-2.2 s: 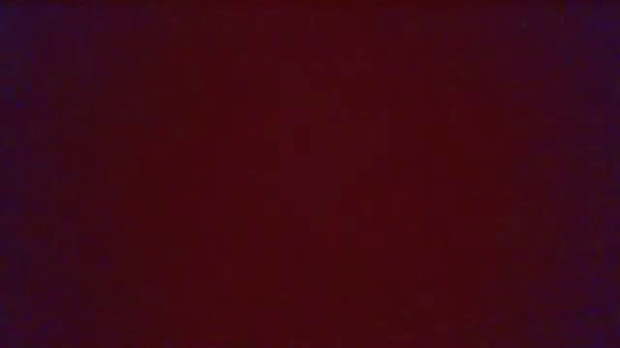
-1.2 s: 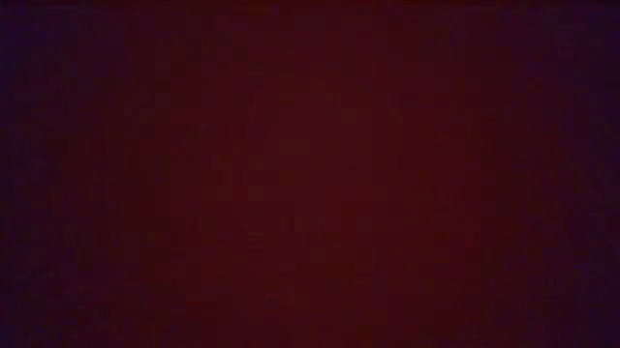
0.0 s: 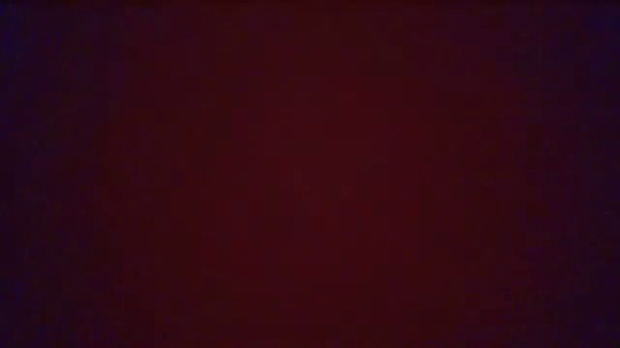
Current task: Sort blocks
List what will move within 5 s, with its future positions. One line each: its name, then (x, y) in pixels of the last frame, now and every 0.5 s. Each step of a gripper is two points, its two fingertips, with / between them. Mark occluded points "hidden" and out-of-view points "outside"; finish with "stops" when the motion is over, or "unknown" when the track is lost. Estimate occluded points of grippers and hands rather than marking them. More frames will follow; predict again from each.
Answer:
pink plastic basket: (310, 174) (310, 174) (310, 174) (310, 174) (310, 174) (310, 174) (310, 174) (310, 174) (310, 174) (307, 150) (303, 110)

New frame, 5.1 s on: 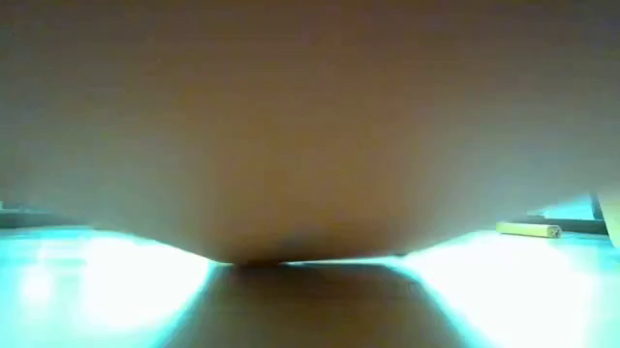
pink plastic basket: (302, 102) (212, 144) (198, 167) (209, 154) (211, 150) (240, 146) (277, 140) (279, 130) (286, 146) (289, 155) (289, 155)
left gripper: outside outside (242, 102)/(266, 95) (258, 117)/(282, 110) (250, 140)/(276, 133) (251, 154)/(277, 148) (257, 164)/(281, 159) (280, 155)/(299, 151) (271, 146)/(294, 142) (272, 110)/(290, 106) (286, 70)/(295, 66)

